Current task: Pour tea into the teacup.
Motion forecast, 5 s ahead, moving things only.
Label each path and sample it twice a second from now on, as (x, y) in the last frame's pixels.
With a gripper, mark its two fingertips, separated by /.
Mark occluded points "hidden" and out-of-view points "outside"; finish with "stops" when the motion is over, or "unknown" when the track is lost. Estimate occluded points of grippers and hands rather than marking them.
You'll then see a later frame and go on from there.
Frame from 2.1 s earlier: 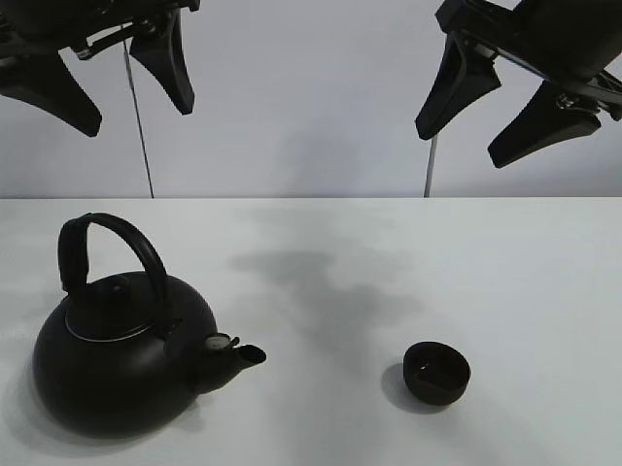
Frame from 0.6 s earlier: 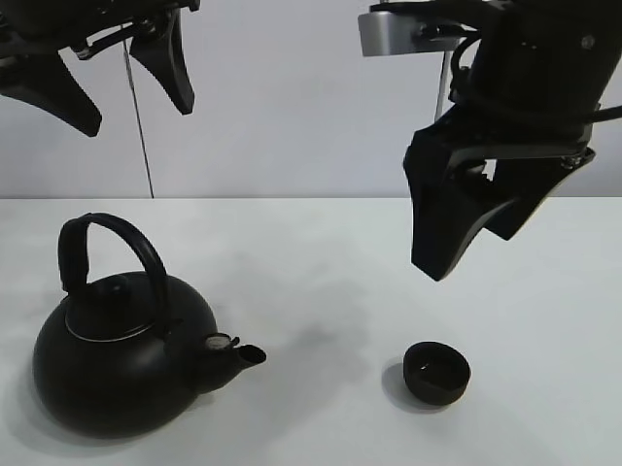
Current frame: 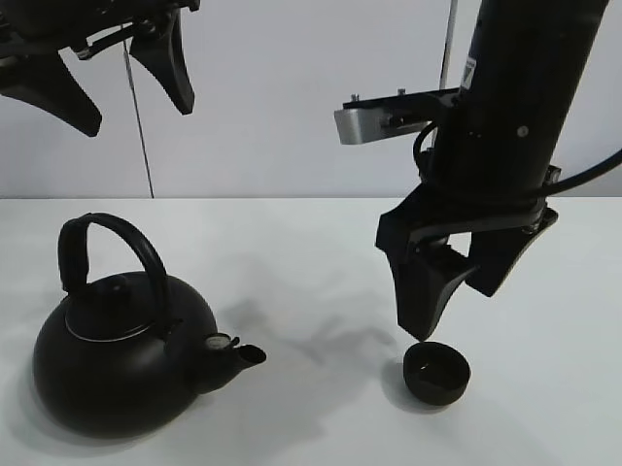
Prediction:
small black teacup: (436, 373) (436, 373) (436, 373) (436, 373) (436, 373) (404, 337) (372, 302) (324, 312) (294, 336) (276, 340) (268, 343)
right gripper: (416, 336)/(483, 293) (397, 349)/(472, 301) (406, 370)/(476, 314) (404, 395)/(469, 344) (402, 419)/(463, 375) (381, 378)/(425, 341) (360, 337)/(387, 308) (311, 344)/(339, 318) (273, 364)/(308, 343) (256, 366)/(293, 347) (249, 368)/(287, 349)

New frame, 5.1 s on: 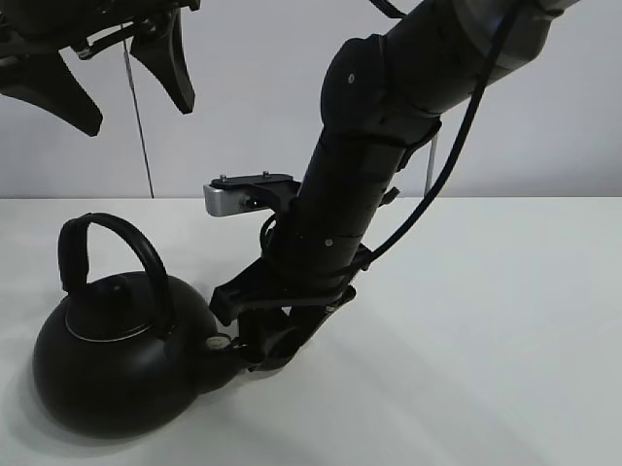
small black teacup: (267, 344) (269, 346) (268, 352) (278, 342) stops
left gripper: (95, 133)/(189, 111) (95, 133)/(189, 111) (95, 133)/(189, 111) (95, 133)/(189, 111) (95, 133)/(189, 111) (95, 133)/(189, 111) (95, 133)/(189, 111) (95, 133)/(189, 111) (95, 133)/(189, 111) (91, 123)/(184, 102) (68, 72)/(160, 58)
right gripper: (249, 368)/(287, 349) (246, 371)/(299, 348) (241, 373)/(304, 347) (257, 346)/(321, 321) (307, 276)/(375, 263) (358, 204)/(430, 204) (433, 168)/(508, 176) (442, 155)/(519, 169) (440, 152)/(517, 167) (439, 151)/(516, 166) (438, 150)/(513, 163)

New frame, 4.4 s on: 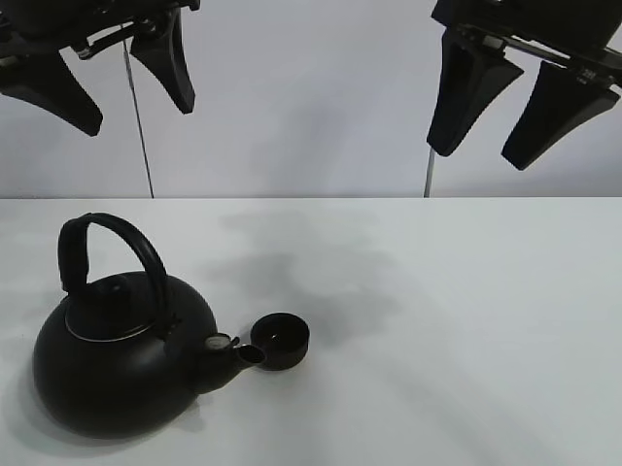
left gripper: (95, 133)/(189, 111) (73, 82)/(165, 67) (45, 53)/(125, 45) (16, 93)/(70, 87) (7, 148)/(52, 139) (2, 215)/(48, 201) (8, 267)/(76, 249) (48, 276)/(89, 253) (66, 268)/(93, 251) (76, 262)/(97, 248) (86, 255)/(101, 244)

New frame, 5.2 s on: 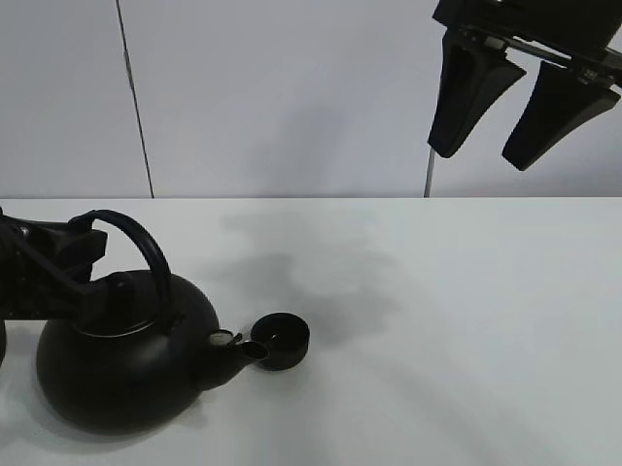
black teapot: (137, 339) (159, 302) (181, 265) (189, 261) (174, 265) (181, 253) (186, 247) (186, 245) (181, 252) (177, 252) (175, 252)
left gripper: (91, 252)/(103, 243) (115, 219)/(126, 210) (138, 186)/(149, 177) (152, 184)/(162, 174) (136, 188)/(146, 179) (137, 179)/(147, 170) (145, 173)/(155, 164) (153, 170)/(163, 161) (153, 177)/(163, 168) stops

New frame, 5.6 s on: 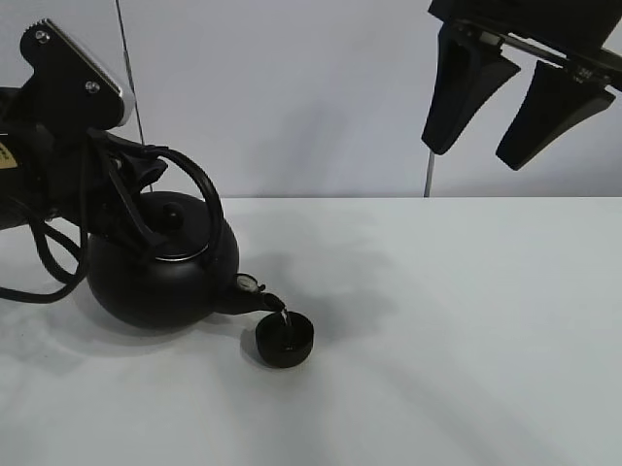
black teapot: (171, 251) (167, 271) (163, 291) (159, 311) (158, 331) stops
left gripper: (152, 179)/(162, 170) (133, 197)/(144, 188) (115, 216)/(126, 207) (97, 234)/(108, 225) (104, 248)/(116, 239) (101, 254)/(122, 237) (89, 250)/(129, 232) (50, 209)/(98, 187) (21, 146)/(76, 121) (76, 54)/(156, 37) (104, 83)/(187, 56)

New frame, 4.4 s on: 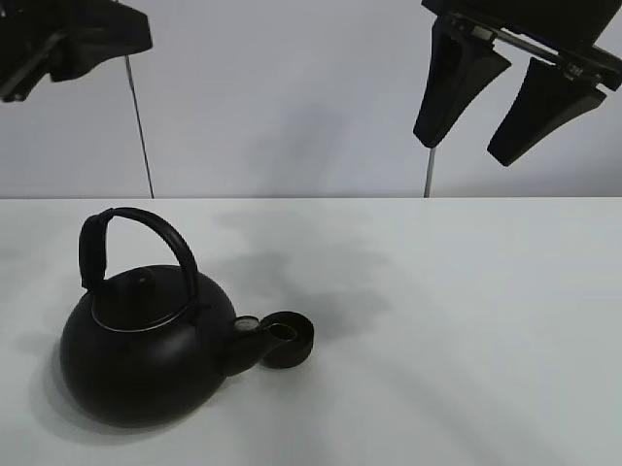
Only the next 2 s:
left gripper: (70, 49)/(150, 33) (98, 77)/(181, 52) (126, 106)/(212, 72) (154, 135)/(244, 91) (155, 136)/(245, 92)

